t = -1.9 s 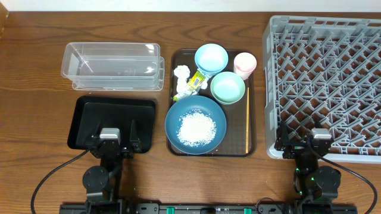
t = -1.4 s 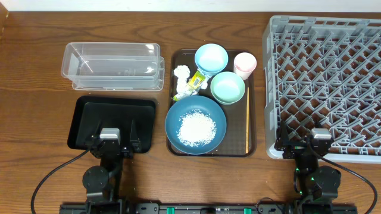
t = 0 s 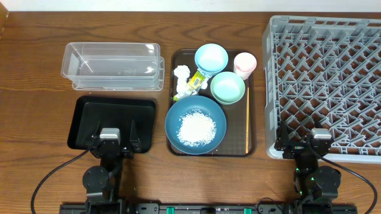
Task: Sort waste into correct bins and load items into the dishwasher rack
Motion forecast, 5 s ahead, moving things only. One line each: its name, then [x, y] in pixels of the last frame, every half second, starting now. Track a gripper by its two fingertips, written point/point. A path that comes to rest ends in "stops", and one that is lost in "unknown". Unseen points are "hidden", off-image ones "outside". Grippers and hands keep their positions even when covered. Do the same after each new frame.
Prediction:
robot's left gripper: [102, 121]/[133, 121] [102, 121]/[134, 121] [148, 129]/[166, 139] [158, 135]/[172, 147] [141, 141]/[162, 137] [142, 138]/[169, 140] [175, 123]/[203, 127] [196, 127]/[224, 137] [204, 132]/[229, 144] [207, 133]/[228, 144] [210, 133]/[229, 142]

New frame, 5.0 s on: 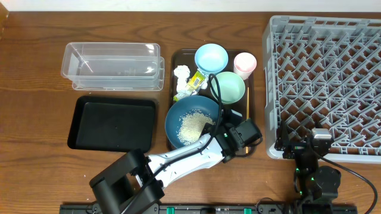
large dark blue plate: [196, 125] [196, 125] [196, 125] [196, 125] [193, 125] [190, 125] [182, 127] [160, 113] [144, 107] [133, 104] [130, 104]
pile of white rice: [196, 128] [196, 128] [196, 128] [196, 128] [194, 129] [191, 129] [183, 131] [160, 118] [146, 117] [136, 117] [131, 120]
robot's left gripper: [210, 133]/[229, 142] [212, 135]/[228, 141] [210, 138]/[225, 144] [211, 138]/[225, 143] [214, 139]/[221, 142] [216, 141]/[217, 141] [214, 136]/[215, 137] [194, 115]/[194, 115] [170, 94]/[171, 94] [158, 89]/[159, 89] [147, 84]/[147, 84]

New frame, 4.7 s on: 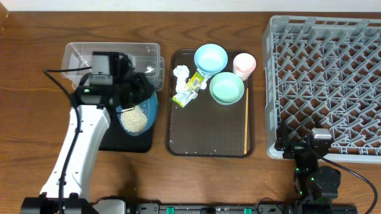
large dark blue plate: [130, 103] [130, 104] [130, 105] [130, 103] [130, 107] [123, 106] [131, 111] [143, 122] [162, 123] [182, 124] [193, 123]
pile of white rice: [133, 118] [129, 121] [125, 125] [124, 129] [126, 129] stops
robot's left gripper: [153, 87]/[153, 86] [145, 83]/[145, 83] [133, 85]/[133, 85] [128, 83]/[128, 82] [128, 87]/[128, 86] [121, 89]/[121, 88] [126, 95]/[126, 94] [150, 117]/[150, 117] [185, 136]/[185, 136] [213, 132]/[214, 132] [223, 123]/[223, 123]

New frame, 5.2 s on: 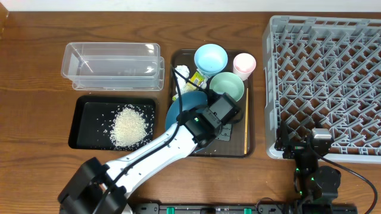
robot's left gripper: [221, 125]/[223, 125] [220, 127]/[228, 129] [193, 97]/[218, 99] [166, 80]/[193, 80] [184, 83]/[206, 89] [186, 80]/[207, 86] [186, 82]/[203, 87] [188, 84]/[199, 87] [198, 82]/[199, 83] [191, 58]/[192, 58] [126, 25]/[126, 25]

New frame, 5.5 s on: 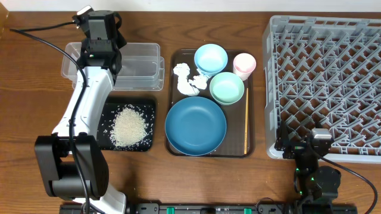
small crumpled white tissue: [200, 80] [200, 80] [200, 80] hidden hidden hidden hidden hidden [130, 72] hidden hidden
robot's left gripper: [96, 38]/[110, 29] [120, 44]/[138, 36] [174, 79]/[193, 77] [187, 80]/[204, 80] [191, 76]/[206, 80] [196, 79]/[203, 81] [189, 57]/[192, 57] [120, 35]/[130, 33] [115, 56]/[138, 52] [151, 56]/[170, 56] [178, 66]/[198, 72]

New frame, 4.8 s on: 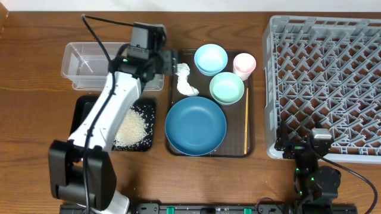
long crumpled white tissue: [185, 80] [185, 80] [185, 80] [185, 80] [185, 80] [186, 78] [185, 73] hidden [110, 63] hidden hidden
robot's left gripper: [157, 58]/[178, 59] [180, 72]/[199, 79] [179, 74]/[197, 80] [179, 70]/[196, 76] [178, 75]/[194, 81] [185, 79]/[186, 79] [178, 49]/[179, 49] [114, 35]/[117, 34] [93, 58]/[106, 52] [108, 60]/[121, 54] [95, 67]/[121, 55]

